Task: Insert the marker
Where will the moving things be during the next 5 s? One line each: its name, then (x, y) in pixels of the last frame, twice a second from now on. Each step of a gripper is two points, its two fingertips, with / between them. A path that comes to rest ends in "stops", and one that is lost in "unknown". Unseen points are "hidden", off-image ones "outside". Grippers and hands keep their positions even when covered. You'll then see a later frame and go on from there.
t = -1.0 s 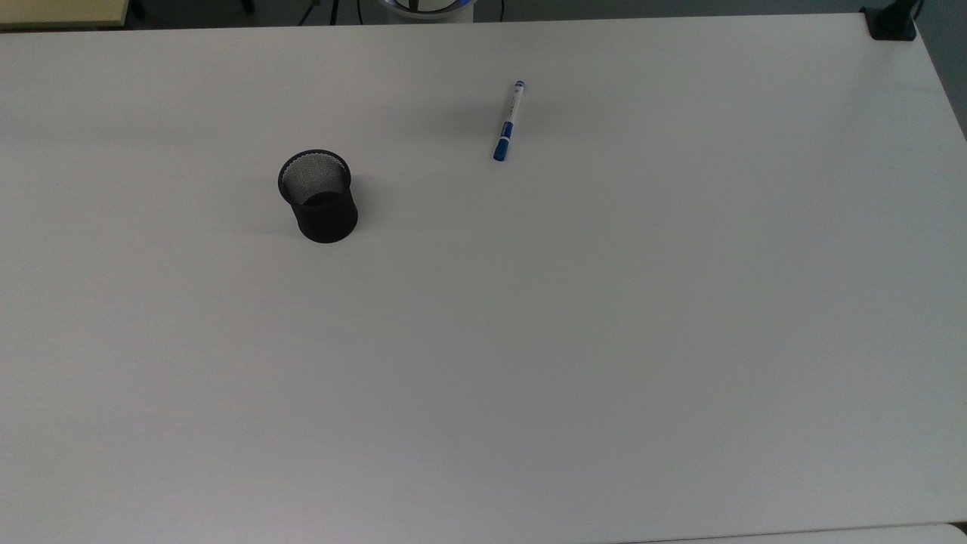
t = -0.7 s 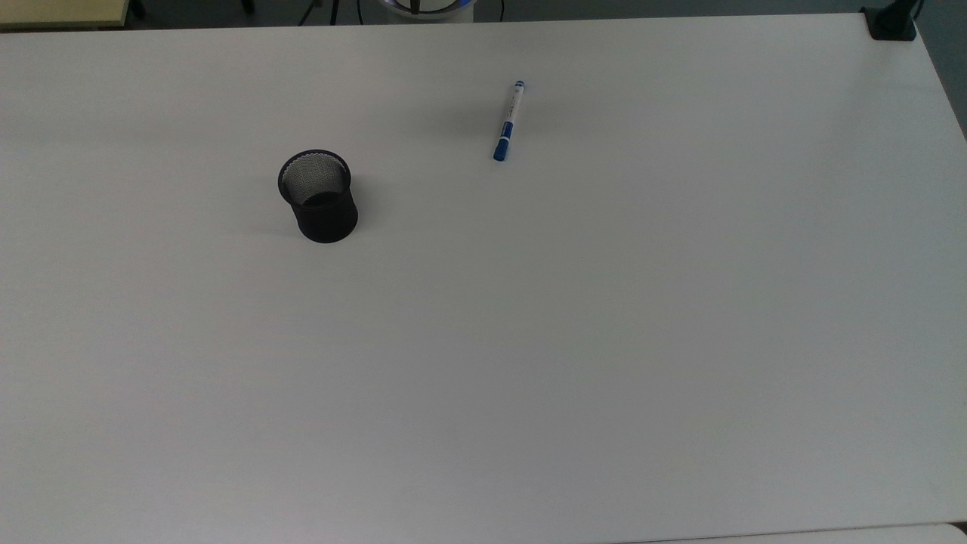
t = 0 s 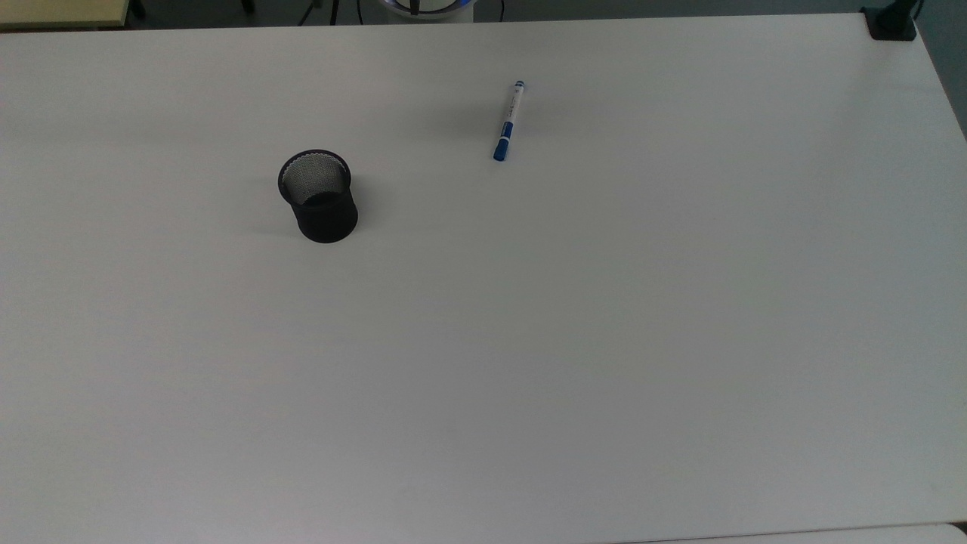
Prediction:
blue and white marker: (509, 121) (509, 121) (509, 121) (509, 121) (509, 121) (509, 121) (511, 122) (495, 119) (417, 118) (325, 162) (278, 176)
black two-finger gripper: outside (349, 37)/(436, 28) (420, 100)/(492, 108) (455, 132)/(514, 137) (467, 159)/(517, 165) (476, 159)/(519, 164) (494, 160)/(512, 163) (479, 155)/(495, 158) (397, 146)/(415, 150) (288, 175)/(309, 181) (243, 186)/(264, 192)

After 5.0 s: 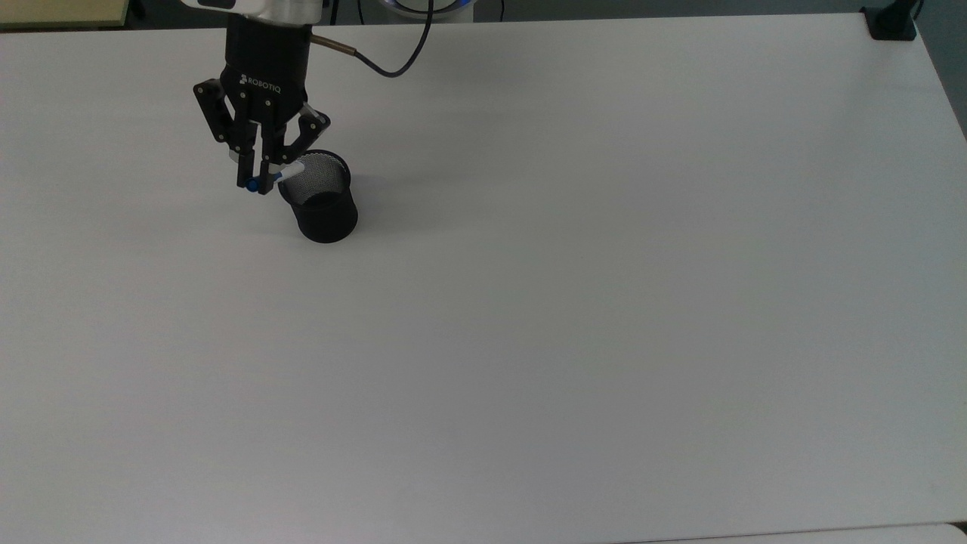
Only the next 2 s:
blue and white marker: (276, 175) (293, 181) (313, 198) stops
black two-finger gripper: (242, 186)/(263, 192) (257, 191)/(279, 197) (261, 199)/(286, 207) (248, 190)/(293, 203) (255, 133)/(328, 161)

